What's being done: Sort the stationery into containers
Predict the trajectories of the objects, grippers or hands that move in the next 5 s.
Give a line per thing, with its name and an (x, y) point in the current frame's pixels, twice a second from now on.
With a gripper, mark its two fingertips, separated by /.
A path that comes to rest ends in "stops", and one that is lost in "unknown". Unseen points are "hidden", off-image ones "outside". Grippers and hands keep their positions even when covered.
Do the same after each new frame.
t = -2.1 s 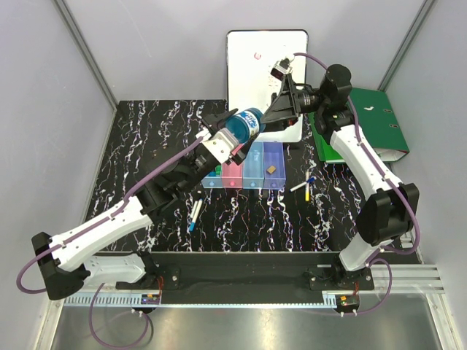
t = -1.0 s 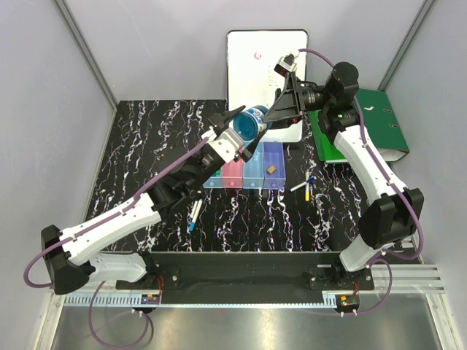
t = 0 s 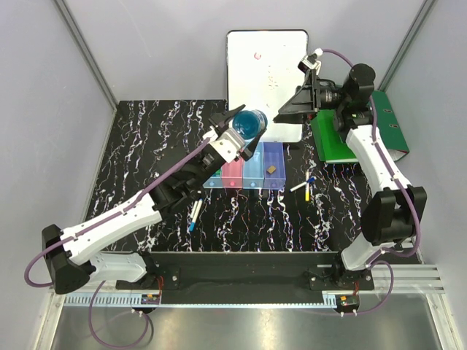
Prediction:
blue jar with white label: (250, 124) (247, 121) (245, 122) (250, 118) (256, 113) (261, 114) (260, 116) (256, 127) (249, 168) hidden (251, 203)
robot's left gripper: (247, 107)/(266, 127) (245, 108)/(263, 129) (244, 106)/(262, 128) (244, 102)/(262, 125) (246, 93)/(267, 115) (261, 99)/(281, 117) (258, 102)/(278, 118) (248, 104)/(268, 121) (246, 154)/(258, 174) (254, 188)/(257, 208) (252, 198)/(254, 216)
robot's right gripper: (278, 112)/(273, 120) (280, 103)/(274, 105) (296, 77)/(286, 58) (317, 52)/(322, 29) (284, 143)/(296, 113) (279, 139)/(293, 110) (285, 133)/(309, 107) (279, 144)/(302, 126) (298, 125)/(328, 116) (303, 122)/(334, 112) (302, 122)/(333, 112)

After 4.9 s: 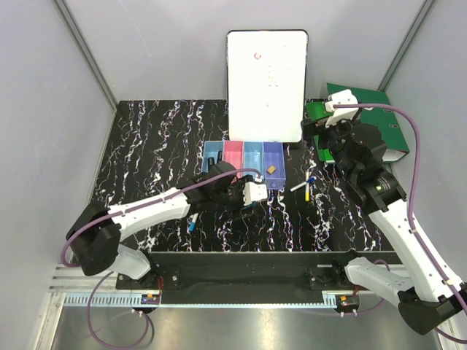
blue jar with white label: (247, 201) (259, 208) (267, 210) (267, 210) (262, 211) (262, 211) (261, 211) (261, 211) (261, 211) (261, 211) hidden
robot's left gripper: (250, 195)/(252, 214) (265, 198)/(268, 215) (273, 197)/(276, 213) (274, 197)/(277, 213) (271, 201)/(271, 217) (271, 201)/(270, 220) (270, 194)/(266, 212) (268, 199)/(259, 216) (269, 199)/(259, 216) (264, 205)/(254, 219) (262, 194)/(256, 211)

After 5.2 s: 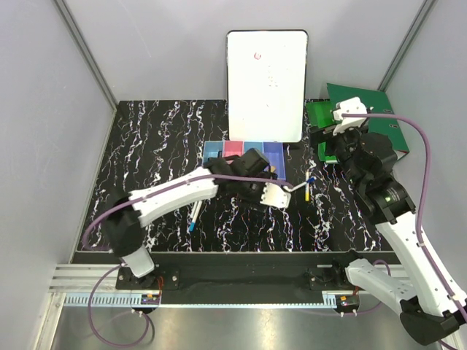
blue jar with white label: hidden (254, 160) (257, 161) (260, 163) (264, 165) (270, 166) (275, 167) (280, 167) (279, 160) (276, 155) (276, 157)
robot's left gripper: (260, 185)/(255, 203) (251, 150)/(257, 171) (245, 134)/(260, 155) (255, 152)/(267, 173) (262, 149)/(275, 171) (269, 152)/(281, 175) (273, 153)/(285, 175) (278, 152)/(290, 175) (277, 141)/(290, 163) stops
robot's right gripper: (309, 127)/(340, 117) (279, 154)/(300, 136) (280, 158)/(289, 145) (285, 159)/(279, 152) (285, 160)/(278, 153) (286, 158)/(279, 152) (286, 159)/(279, 153) (285, 158)/(281, 154) (287, 161)/(281, 156) stops

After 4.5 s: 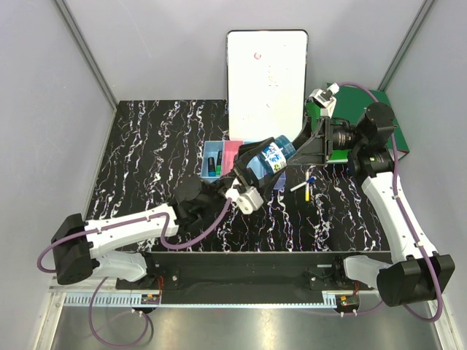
blue jar with white label: (276, 155) (276, 157) (276, 159) (276, 157) (279, 146) (279, 123) (289, 100) (288, 145) (281, 155) (275, 155) (273, 156)
robot's left gripper: (275, 141)/(288, 163) (275, 144)/(288, 166) (276, 145)/(288, 168) (273, 144)/(288, 172) (250, 157)/(264, 188) (222, 151)/(240, 179) (224, 147)/(243, 175) (200, 138)/(222, 162) (192, 135)/(215, 158) (189, 132)/(212, 155) (190, 129)/(213, 151)
robot's right gripper: (287, 161)/(280, 156) (288, 161)/(280, 155) (287, 159)/(282, 155) (287, 158)/(282, 154) (290, 145)/(286, 141) (285, 122)/(282, 120) (290, 98)/(301, 93) (283, 155)/(294, 145) (278, 156)/(288, 145) (273, 156)/(282, 146) (270, 158)/(280, 148)

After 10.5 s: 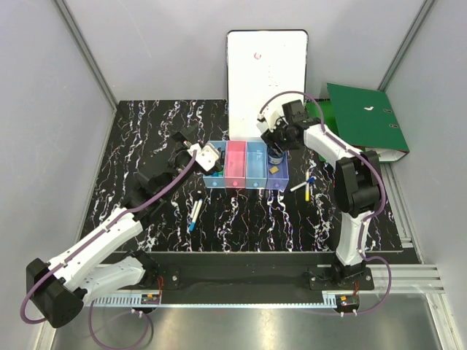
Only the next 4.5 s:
robot's left gripper: (199, 124)/(221, 147) (199, 124)/(221, 146) (199, 123)/(220, 146) (195, 141)/(211, 167) (191, 141)/(206, 168) (194, 137)/(209, 165) stops
robot's right gripper: (272, 152)/(281, 142) (271, 155)/(280, 142) (274, 147)/(289, 129) (314, 157)/(333, 150) (313, 173)/(328, 177) (313, 170)/(324, 175) (311, 171)/(320, 176) (309, 173)/(318, 177) stops

